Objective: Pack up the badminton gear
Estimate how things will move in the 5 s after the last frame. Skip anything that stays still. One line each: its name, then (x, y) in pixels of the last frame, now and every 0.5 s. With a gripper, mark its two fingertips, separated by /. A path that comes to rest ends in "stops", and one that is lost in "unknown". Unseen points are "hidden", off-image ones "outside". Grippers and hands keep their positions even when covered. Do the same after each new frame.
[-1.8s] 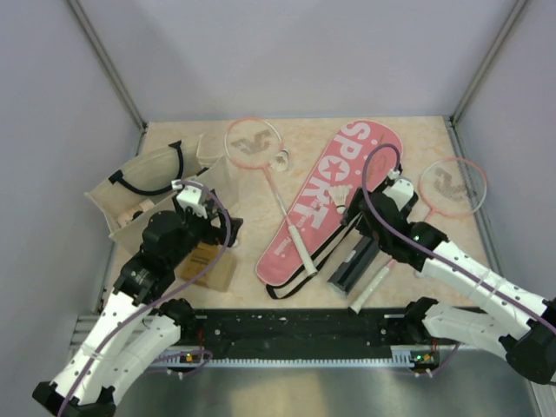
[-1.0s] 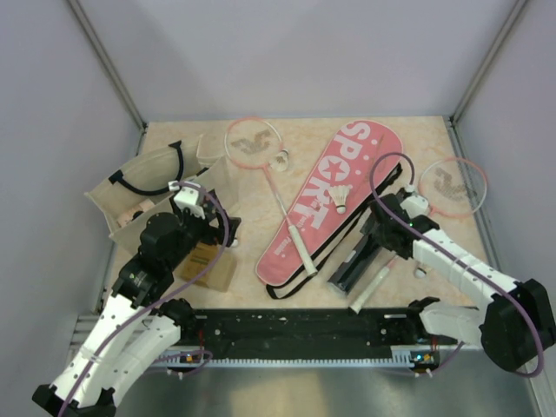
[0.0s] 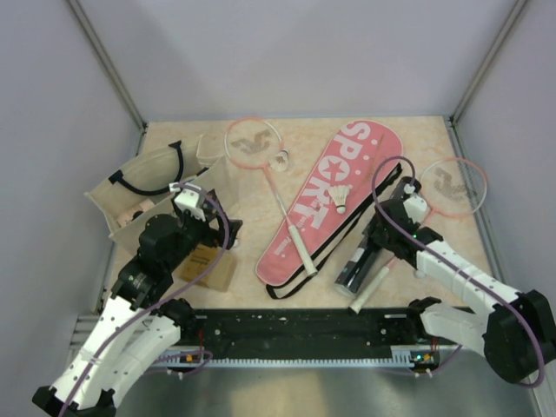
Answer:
black shuttlecock tube: (377, 236) (366, 214) (330, 212) (313, 216) (312, 220) (315, 219) (320, 224) (331, 215) (353, 186) (365, 185) (377, 184)
clear plastic tube lid: (411, 181) (376, 144) (294, 155) (259, 167) (256, 176) (257, 179) (256, 174) (248, 166) (249, 180) (254, 200) (259, 219)
robot's left gripper: (212, 211)/(241, 221) (223, 203)/(248, 210) (241, 168)/(261, 172) (252, 164)/(263, 166) (263, 177)/(263, 177) (263, 178)/(263, 178) (262, 178)/(262, 178) (245, 165)/(245, 165) (249, 180)/(249, 180) (265, 196)/(265, 196) (262, 214)/(270, 215)
robot's right gripper: (370, 229)/(388, 239) (355, 212)/(375, 214) (317, 213)/(330, 198) (308, 232)/(312, 212) (310, 236)/(314, 215) (315, 233)/(321, 211) (317, 234)/(322, 212) (324, 236)/(331, 215) (342, 193)/(362, 184) (357, 185)/(378, 180) (362, 189)/(382, 185)

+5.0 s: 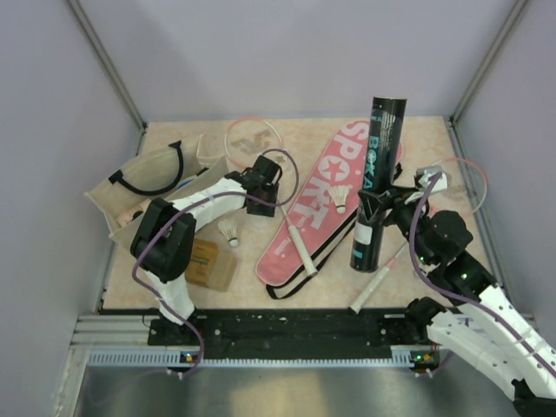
black shuttlecock tube: (378, 184) (378, 186) (380, 185) (385, 185) (387, 186) (384, 189) (369, 198) (352, 216) (338, 225) (332, 219) (330, 217)
white feather shuttlecock: (228, 230) (228, 230) (228, 230) (228, 230) (230, 235) (231, 224) (253, 196) (262, 167) (270, 163) (281, 183) (285, 187)
robot's left gripper: (262, 214)/(271, 215) (244, 212)/(257, 221) (232, 211)/(243, 224) (229, 212)/(240, 224) (230, 221)/(238, 228) (238, 222)/(238, 222) (255, 192)/(255, 192) (254, 145)/(254, 145) (263, 156)/(263, 156) (270, 176)/(270, 176) (281, 190)/(281, 190)
robot's right gripper: (362, 189)/(383, 185) (362, 192)/(383, 187) (364, 192)/(385, 185) (369, 193)/(390, 186) (370, 194)/(392, 186) (368, 197)/(389, 189) (358, 204)/(378, 193) (345, 229)/(358, 209) (336, 241)/(345, 218) (332, 232)/(341, 209) (327, 231)/(336, 209)

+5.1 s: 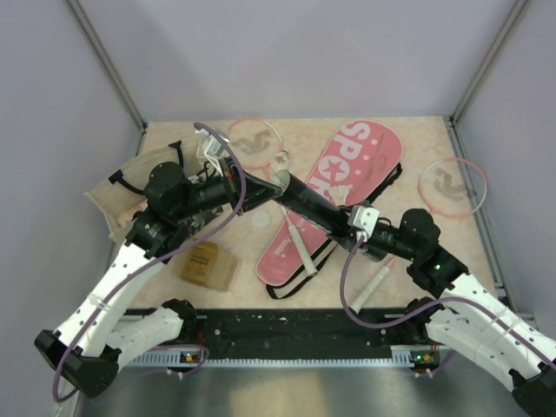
black shuttlecock tube: (330, 216) (333, 211) (351, 200) (376, 184) (387, 179) (390, 178) (390, 179) (380, 192) (361, 209) (337, 223) (333, 226)
white feather shuttlecock: (280, 161) (280, 161) (280, 161) (280, 161) (280, 161) (281, 160) (289, 154) (286, 147) (269, 145) (245, 177) (260, 194)
robot's left gripper: (282, 190)/(282, 190) (271, 184)/(279, 192) (259, 170)/(274, 178) (256, 164)/(272, 158) (270, 167)/(283, 159) (272, 162)/(281, 155) (283, 150)/(284, 150) (283, 155)/(283, 155) (261, 139)/(261, 139) (233, 179)/(233, 179) (244, 207)/(244, 207)
robot's right gripper: (327, 231)/(335, 209) (326, 233)/(334, 210) (341, 212)/(358, 198) (367, 192)/(389, 181) (370, 192)/(392, 181) (372, 194)/(394, 182) (372, 194)/(394, 182) (368, 201)/(390, 189) (355, 225)/(370, 206) (344, 237)/(351, 215) (338, 237)/(344, 213)

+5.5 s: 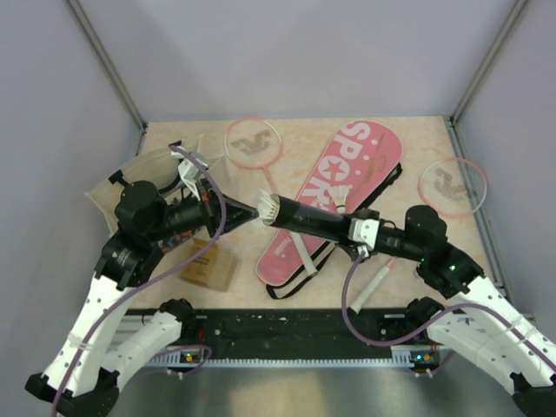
black shuttlecock tube: (330, 228) (332, 228) (332, 229) (331, 230) (334, 226) (349, 214) (392, 191) (408, 182) (408, 181) (407, 182) (400, 188)
robot's left gripper: (258, 211)/(258, 211) (266, 212)/(266, 212) (271, 213)/(271, 213) (273, 218)/(273, 218) (265, 203)/(270, 209) (250, 154)/(263, 165) (270, 158)/(284, 163) (307, 172)/(320, 174) (331, 177)/(340, 179) (334, 187)/(340, 189) (335, 200)/(335, 200)
robot's right gripper: (335, 240)/(340, 216) (332, 242)/(336, 219) (330, 243)/(335, 220) (330, 246)/(334, 223) (330, 242)/(336, 219) (342, 227)/(355, 208) (375, 201)/(397, 192) (394, 191)/(419, 181) stops

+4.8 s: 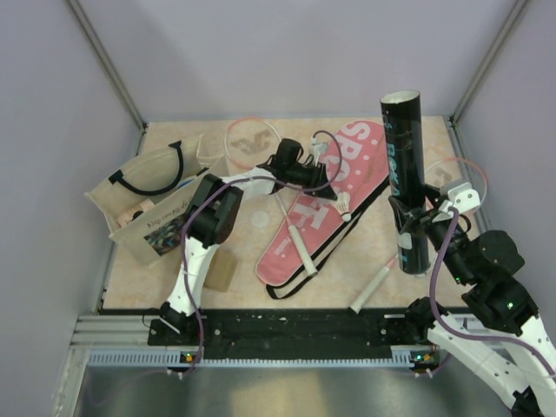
black shuttlecock tube: (407, 182) (387, 200) (367, 219) (356, 225) (346, 230) (340, 230) (336, 230) (333, 233) (331, 232) (330, 216) (333, 201)
white feather shuttlecock: (341, 205) (326, 181) (311, 157) (285, 175) (267, 191) (276, 202) (285, 209) hidden hidden hidden hidden
robot's left gripper: (335, 197)/(337, 197) (333, 196)/(333, 196) (307, 158)/(307, 158) (266, 162)/(266, 162) (256, 197)/(256, 197) (270, 211)/(270, 211) (278, 213)/(278, 213) (280, 217)/(280, 217) (277, 218)/(278, 220) (242, 172)/(259, 192) (266, 171)/(283, 188)
robot's right gripper: (392, 193)/(417, 182) (384, 199)/(408, 187) (362, 231)/(377, 210) (353, 247)/(362, 225) (346, 243)/(354, 221) (338, 245)/(345, 222) (335, 245)/(342, 223) (332, 247)/(338, 224) (329, 248)/(334, 226) (326, 241)/(333, 219) (325, 213)/(338, 202)

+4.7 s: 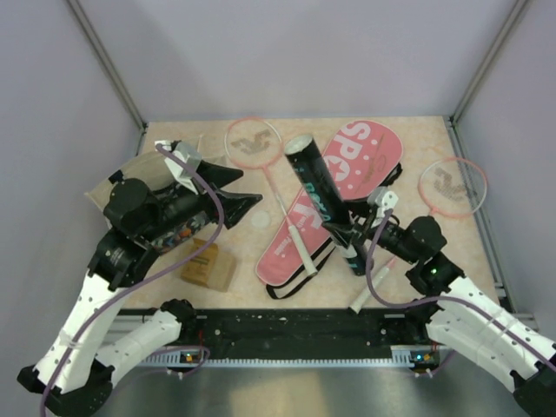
black shuttlecock tube: (328, 204) (337, 199) (335, 198) (334, 199) (333, 200) (329, 200) (317, 199) (287, 214) (269, 235) (266, 243) (268, 246)
robot's left gripper: (244, 172)/(262, 193) (280, 163)/(296, 177) (315, 171)/(329, 184) (331, 179)/(344, 190) (333, 182)/(347, 194) (333, 188)/(345, 198) (319, 186)/(332, 198) (287, 194)/(301, 212) (269, 225)/(281, 245) (269, 230)/(280, 250) (270, 233)/(281, 254)
robot's right gripper: (324, 220)/(336, 202) (326, 208)/(339, 198) (325, 204)/(337, 196) (322, 204)/(335, 197) (322, 206)/(334, 198) (322, 211)/(336, 202) (346, 208)/(361, 210) (393, 203)/(409, 215) (413, 198)/(442, 202) (412, 237)/(435, 232) (412, 249)/(432, 243)

